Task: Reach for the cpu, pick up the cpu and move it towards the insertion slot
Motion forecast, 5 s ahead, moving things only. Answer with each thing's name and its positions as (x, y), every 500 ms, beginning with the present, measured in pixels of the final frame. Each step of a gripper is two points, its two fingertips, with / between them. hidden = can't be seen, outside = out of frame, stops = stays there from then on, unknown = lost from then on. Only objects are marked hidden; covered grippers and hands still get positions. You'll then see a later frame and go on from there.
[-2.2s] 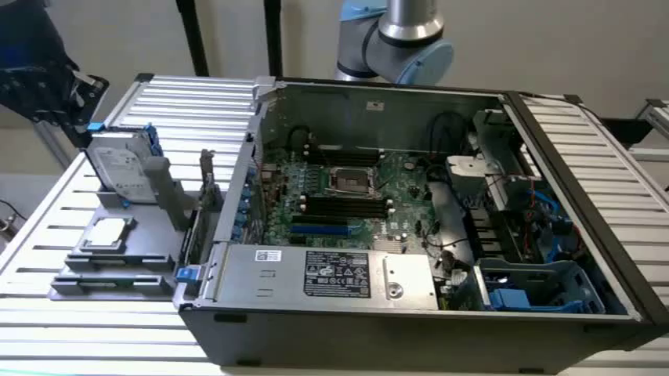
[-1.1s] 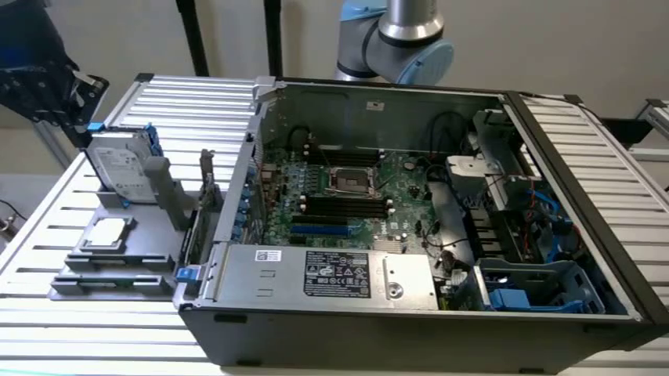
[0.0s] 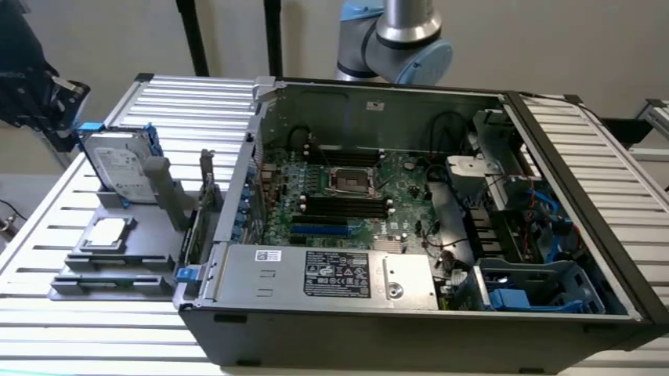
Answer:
gripper: (68, 144)/(67, 144) (62, 149)/(61, 149) (60, 151)/(59, 151) (66, 152)/(53, 151) (75, 151)/(43, 150) (80, 151)/(37, 149) (80, 151)/(37, 149) (80, 151)/(37, 149) (80, 151)/(37, 149) (83, 156)/(40, 154) (85, 162)/(43, 160)

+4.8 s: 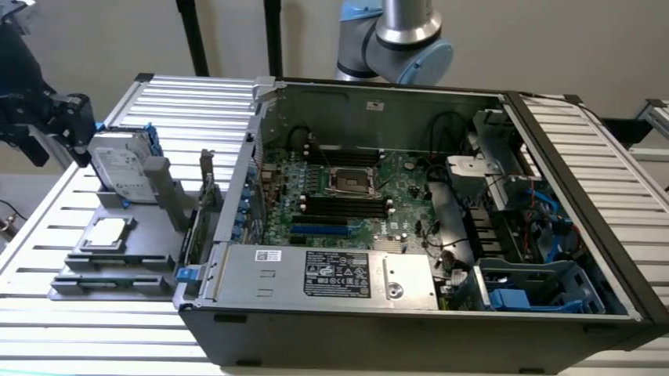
gripper: (84, 159)/(42, 158) (86, 165)/(45, 164) (90, 171)/(49, 170) (95, 176)/(55, 175) (99, 180)/(59, 180) (101, 185)/(62, 185) (104, 190)/(65, 190) (106, 195)/(67, 195) (111, 199)/(67, 198) (113, 203)/(70, 202) (115, 207)/(73, 206)

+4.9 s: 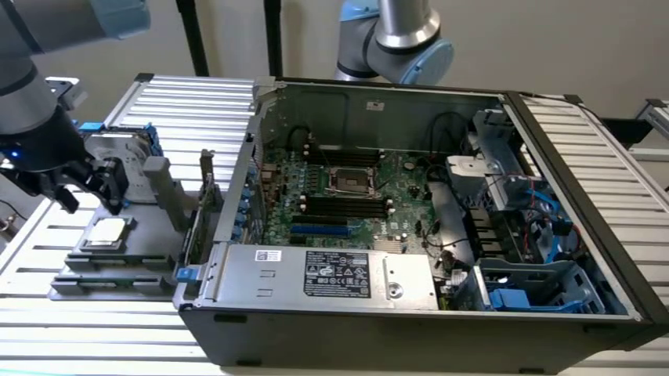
gripper: (114, 206)/(72, 205) (116, 211)/(74, 209) (117, 215)/(76, 213) (118, 218)/(78, 216) (119, 221)/(79, 218) (120, 223)/(79, 221) (121, 225)/(81, 222) stops

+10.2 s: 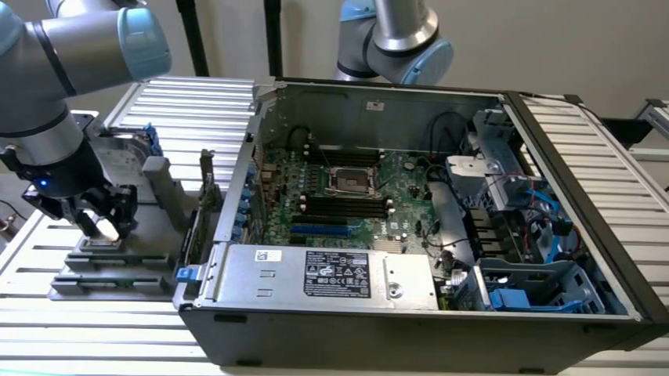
silver square CPU: (107, 232) (107, 232) (105, 230) (102, 225) (98, 219) (92, 208) (86, 198) (85, 187) (88, 176) (98, 163) (109, 151)
gripper: (121, 228)/(88, 227) (120, 228)/(89, 227) (120, 228)/(89, 227) (118, 224)/(86, 224) (113, 216)/(80, 216) (108, 207)/(74, 207) (104, 198)/(69, 197) (103, 187)/(66, 187) (108, 175)/(70, 175) (119, 163)/(80, 163) (132, 152)/(92, 152)

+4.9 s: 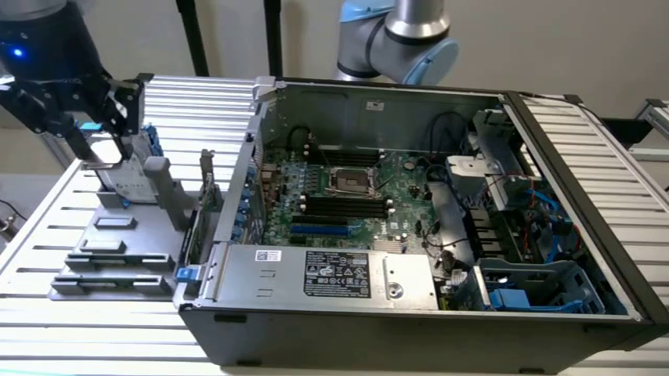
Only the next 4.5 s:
silver square CPU: (106, 153) (121, 147) (137, 142) (156, 139) (175, 138) (193, 136) (212, 135) (231, 134) (250, 134) (261, 134)
gripper: (129, 154)/(89, 154) (146, 148)/(106, 147) (164, 144)/(124, 143) (182, 142)/(143, 141) (201, 140)/(162, 140) (220, 139)/(181, 138) (238, 138)/(200, 137) (257, 138)/(219, 137) (276, 139)/(239, 138) (293, 140)/(257, 139)

